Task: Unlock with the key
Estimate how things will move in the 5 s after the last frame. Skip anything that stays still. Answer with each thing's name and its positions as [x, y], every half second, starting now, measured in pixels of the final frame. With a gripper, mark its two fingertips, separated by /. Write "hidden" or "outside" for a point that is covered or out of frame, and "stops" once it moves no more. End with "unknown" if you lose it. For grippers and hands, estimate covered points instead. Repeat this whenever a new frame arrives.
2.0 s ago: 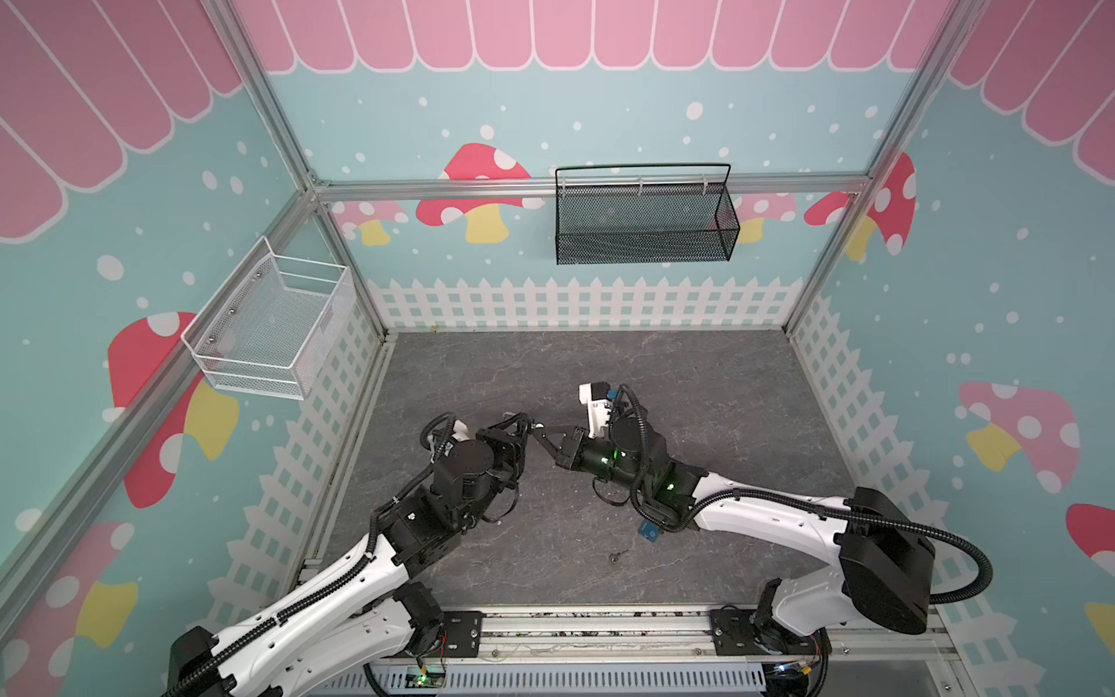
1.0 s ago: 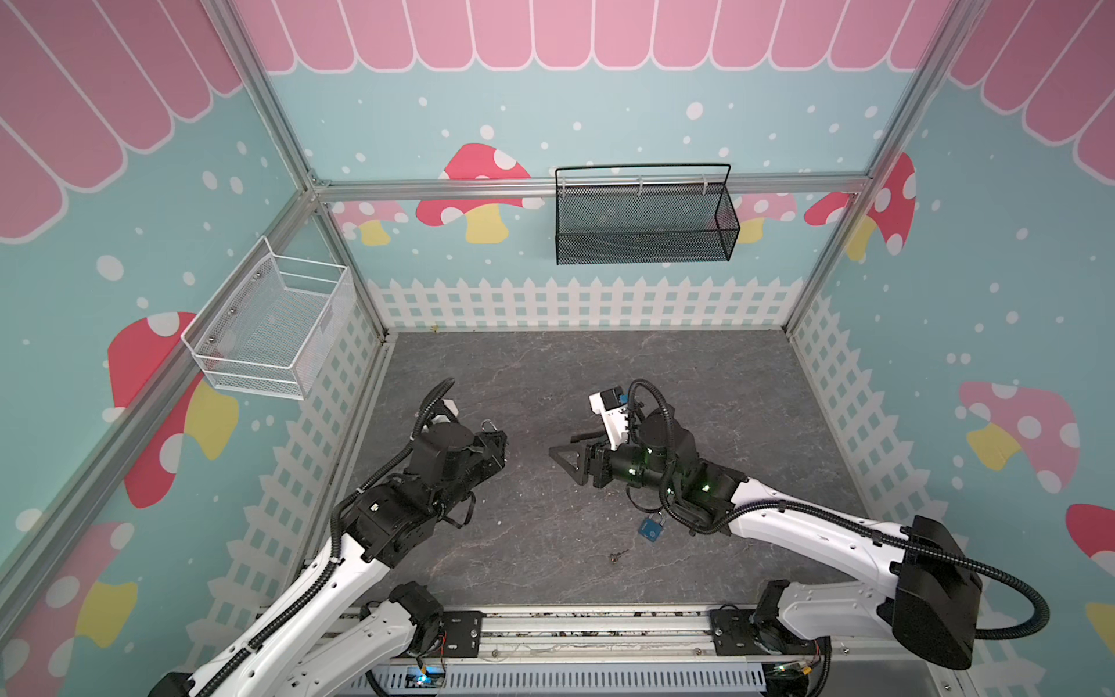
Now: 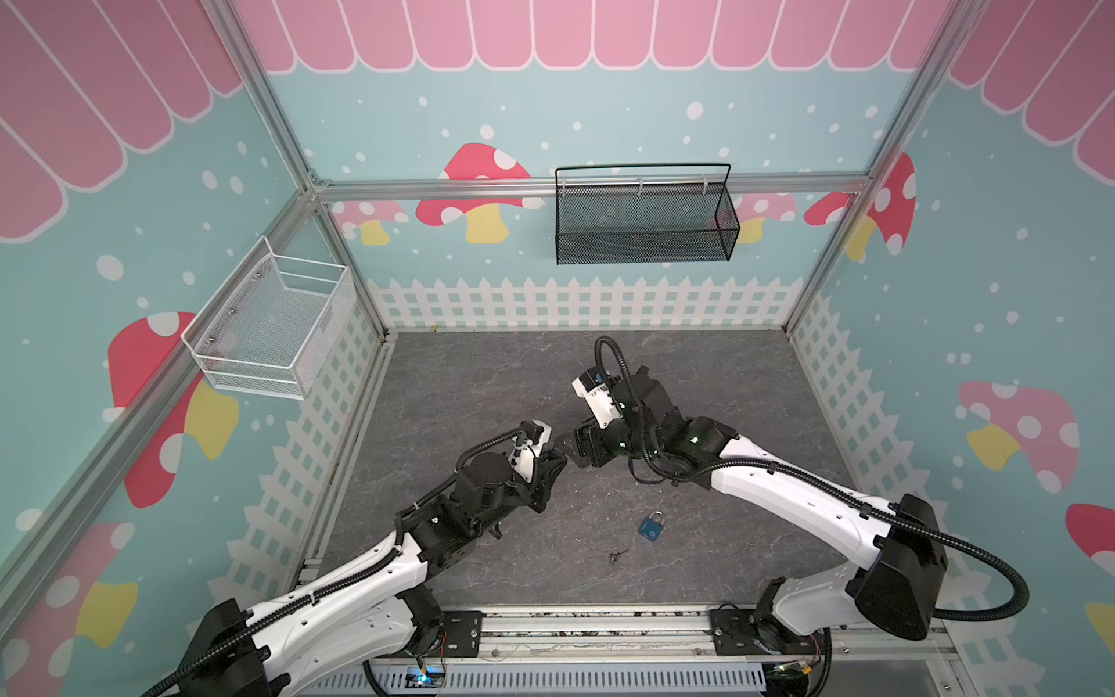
small black padlock: [557, 453] [560, 452] [561, 453] [562, 453] [564, 453] [565, 453] [568, 453] [570, 455] [555, 461] [538, 472] [535, 490]
robot's left gripper: [554, 453]/[564, 460] [553, 451]/[563, 458] [553, 454]/[563, 461] [554, 452]/[564, 459] [560, 456]/[569, 464] [558, 454]/[567, 461] [561, 454]/[570, 462] [560, 455]/[569, 462] [548, 452]/[558, 457] [525, 486]/[535, 487] [530, 495]/[540, 495]
robot's right gripper: [556, 442]/[583, 427] [561, 433]/[590, 419] [568, 430]/[597, 415] [575, 434]/[604, 417] [569, 430]/[597, 412] [573, 442]/[599, 423] [569, 434]/[594, 414] [572, 439]/[596, 419] [590, 445]/[618, 427] [608, 490]/[636, 480] [608, 507]/[637, 499]

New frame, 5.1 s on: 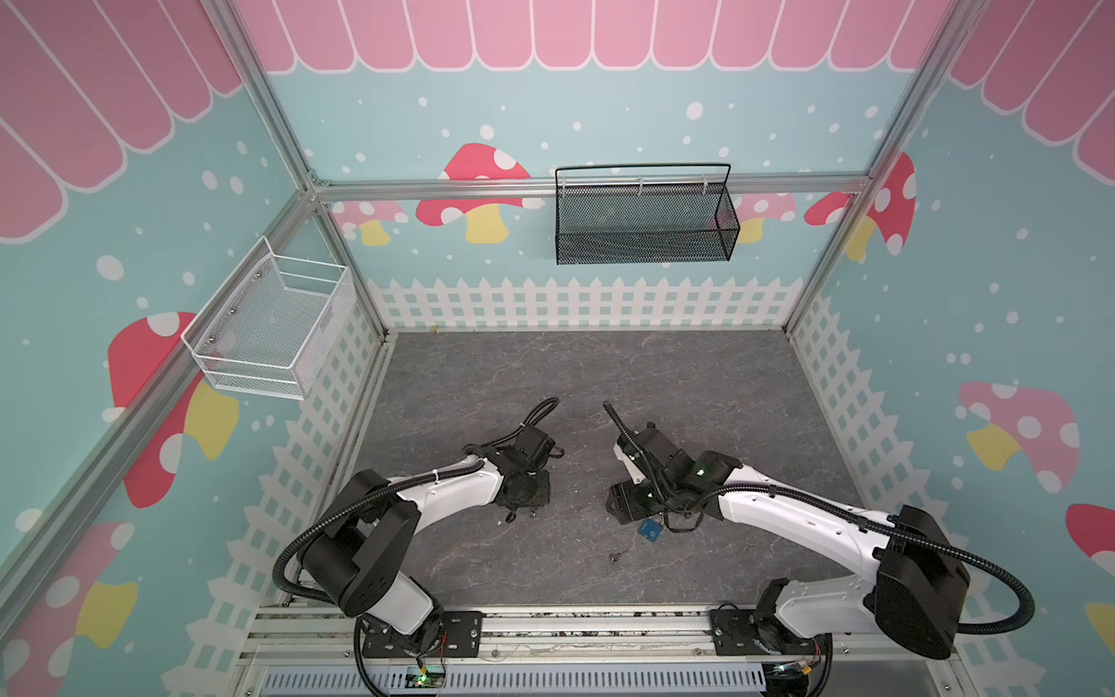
small silver key: [617, 556] hidden hidden hidden hidden hidden hidden hidden hidden hidden [577, 429]
robot's left gripper: [528, 495]/[541, 495] [525, 479]/[547, 476] [520, 475]/[541, 470] [515, 475]/[536, 469] [515, 472]/[535, 465] [516, 471]/[536, 463] [515, 473]/[535, 465] [517, 472]/[535, 463] [522, 471]/[538, 460] [543, 444]/[554, 431] [553, 407]/[556, 393]
robot's right gripper: [608, 508]/[637, 499] [605, 526]/[632, 516] [605, 560]/[628, 548] [606, 567]/[623, 558] [605, 565]/[617, 558] [606, 562]/[615, 557] [606, 562]/[614, 557] [610, 557]/[612, 556] [602, 516]/[603, 515] [590, 458]/[591, 456] [580, 428]/[580, 427]

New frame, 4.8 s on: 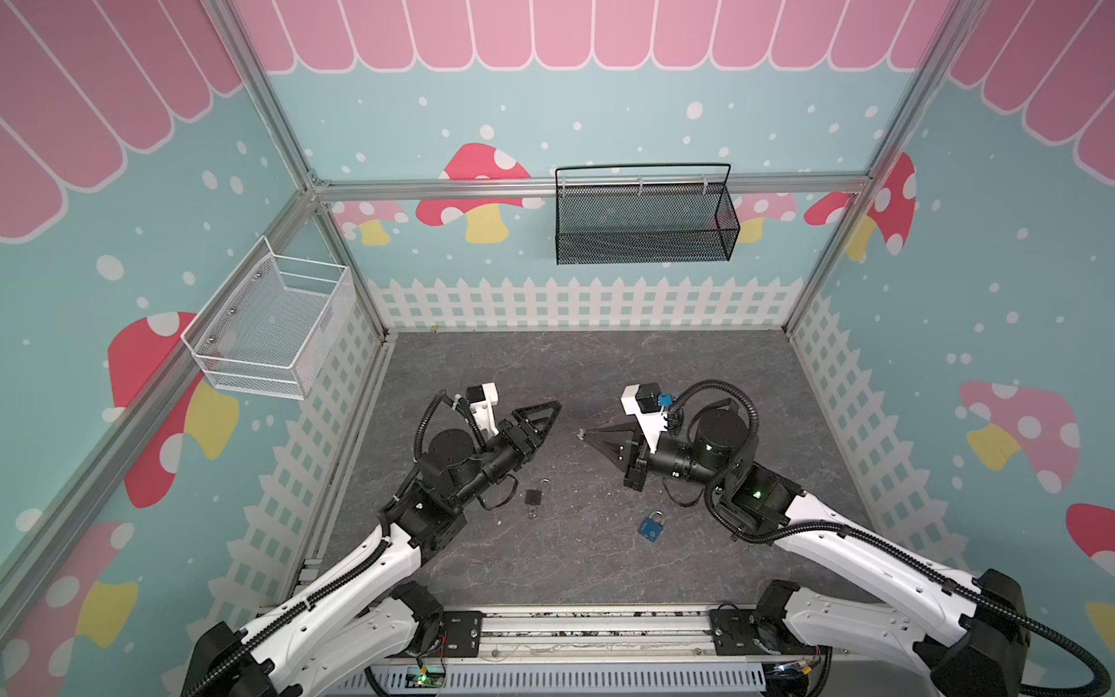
small silver key: [580, 434] [572, 421] [562, 415] [558, 416] [554, 417] [554, 417] [555, 411] [565, 411] [575, 414] stops
robot's left gripper: [551, 419]/[559, 406] [553, 399]/[553, 386] [557, 401]/[553, 385] [556, 403]/[553, 392] [558, 403]/[556, 395] [557, 402]/[556, 401] [554, 394]/[554, 394] [569, 388]/[569, 388] [578, 391]/[578, 391] stops
robot's right gripper: [585, 436]/[586, 435] [577, 415]/[578, 414] [567, 415]/[567, 414] [562, 415]/[563, 414] [558, 416]/[558, 415] [558, 419]/[558, 418] [562, 427]/[567, 409] [583, 416]/[583, 404] [579, 419]/[577, 413] stops

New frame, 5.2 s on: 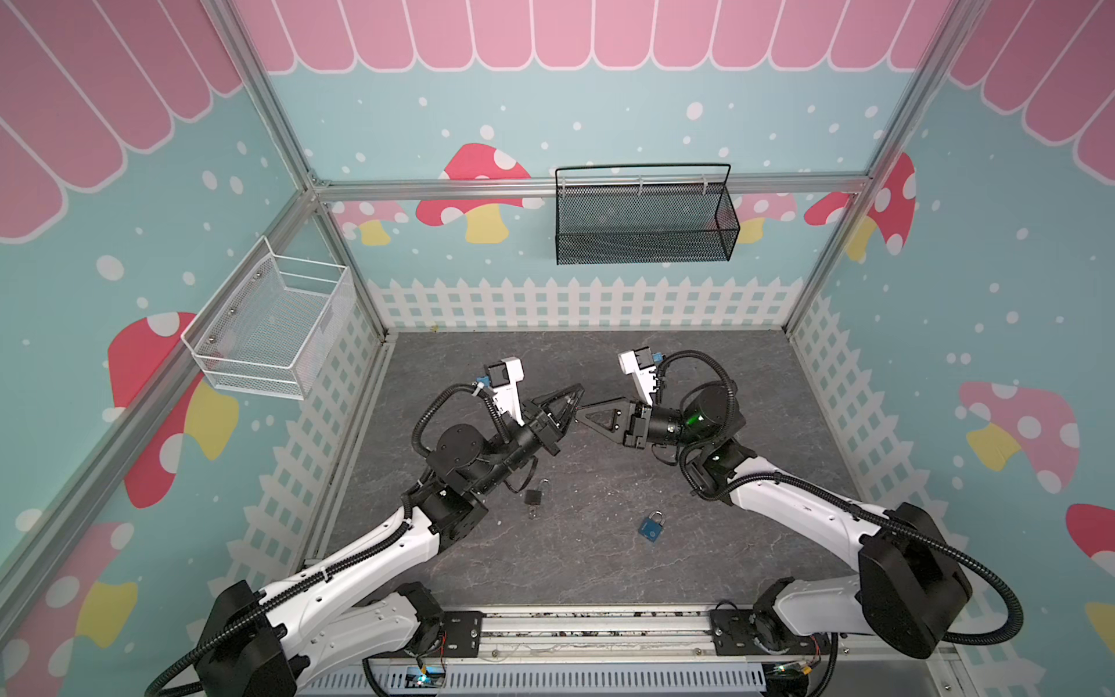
small silver key: [578, 413] [576, 413] [587, 413] [650, 421] [675, 446] [681, 448] [684, 450] [686, 450] [670, 456] [641, 467] [605, 472]
robot's left gripper: [582, 388]/[582, 388] [579, 388]/[579, 388] [554, 388]/[569, 391] [589, 438]/[613, 441] [638, 500]/[668, 514] [645, 518]/[675, 534] [641, 524]/[665, 537] [643, 523]/[658, 530] [614, 495]/[628, 496] [585, 455]/[597, 449] [576, 446]/[586, 437]
robot's right gripper: [577, 413]/[576, 412] [576, 412]/[576, 412] [588, 415]/[588, 415] [659, 431]/[659, 431] [682, 453]/[683, 454] [685, 455]/[685, 455] [689, 457]/[689, 457] [689, 456]/[690, 457] [693, 451]/[694, 451] [649, 468]/[650, 468] [605, 479]/[605, 478]

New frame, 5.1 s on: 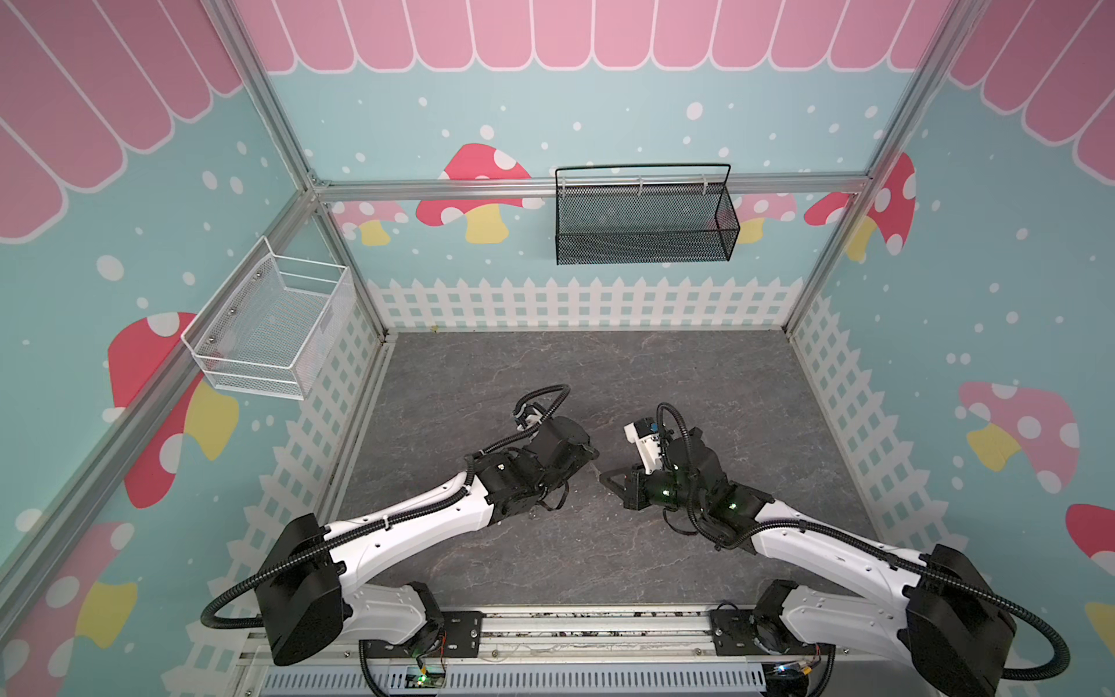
small silver key: [598, 472] [593, 465] [588, 460] [586, 459] [584, 458] stops
robot's right gripper: [601, 478]/[602, 478] [594, 471]/[595, 471] [593, 468]/[594, 468] [591, 469]/[592, 469] [592, 466]/[593, 466] [589, 466]/[590, 466] [588, 459]/[588, 458] [590, 457]/[591, 456] [587, 456]/[587, 456] stops

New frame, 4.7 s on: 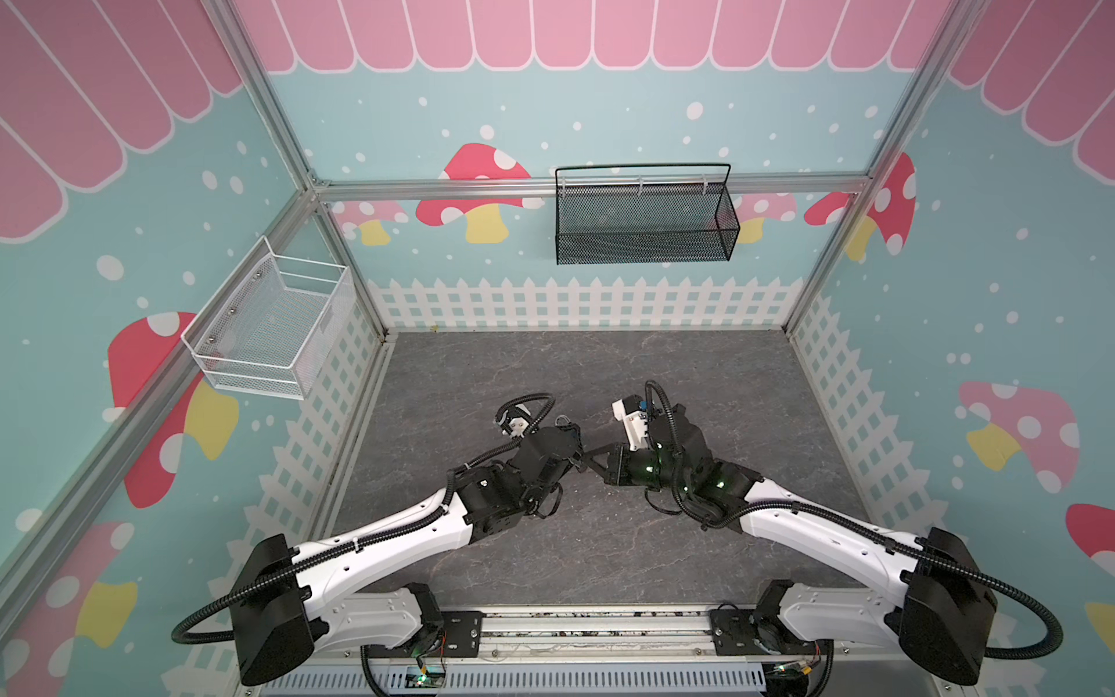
blue padlock: [570, 434] [564, 437] [561, 437] [559, 437] [568, 424] [570, 428] [570, 442] [571, 450] stops
robot's left gripper: [569, 440]/[578, 431] [565, 442]/[574, 433] [561, 442]/[569, 433] [560, 442]/[568, 434] [561, 434]/[569, 427] [563, 429]/[564, 428] [546, 451]/[563, 431] [565, 478]/[580, 443] [570, 470]/[576, 441] [570, 461]/[574, 441] [575, 454]/[577, 442]

